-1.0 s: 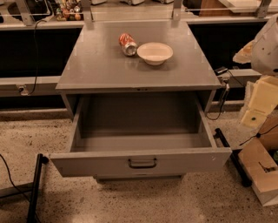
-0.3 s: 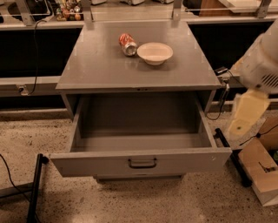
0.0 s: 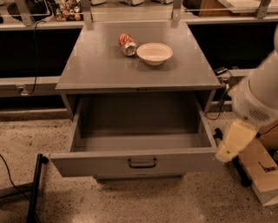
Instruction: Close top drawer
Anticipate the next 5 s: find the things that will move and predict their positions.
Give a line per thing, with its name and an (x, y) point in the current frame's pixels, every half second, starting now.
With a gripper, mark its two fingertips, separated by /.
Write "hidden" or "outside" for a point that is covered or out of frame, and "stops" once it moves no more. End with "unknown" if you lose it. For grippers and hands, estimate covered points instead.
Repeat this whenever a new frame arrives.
grey top drawer: (141, 135) (141, 135) (141, 135) (141, 135) (141, 135) (141, 135) (141, 135) (141, 134) (141, 130) (140, 124) (140, 124)
robot gripper with yellow fingers: (229, 93)/(219, 159) (225, 105)/(215, 167) (215, 122)/(205, 177) (205, 142)/(198, 181) (200, 159)/(198, 167) (197, 166)/(196, 172) (188, 170)/(186, 175) (176, 171)/(175, 176) (169, 166)/(168, 171) (169, 159)/(167, 164) (167, 158)/(166, 162)

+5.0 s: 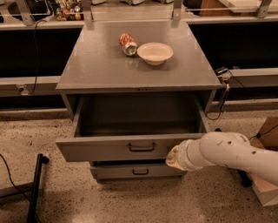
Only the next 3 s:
grey top drawer: (140, 124) (140, 118) (140, 111) (139, 106) (139, 103) stops
robot gripper with yellow fingers: (167, 158)/(166, 162) (166, 147)/(165, 152) (166, 135)/(164, 140) (166, 127)/(165, 131) (166, 124)/(165, 129) (166, 124)/(165, 128) (166, 128)/(165, 132)

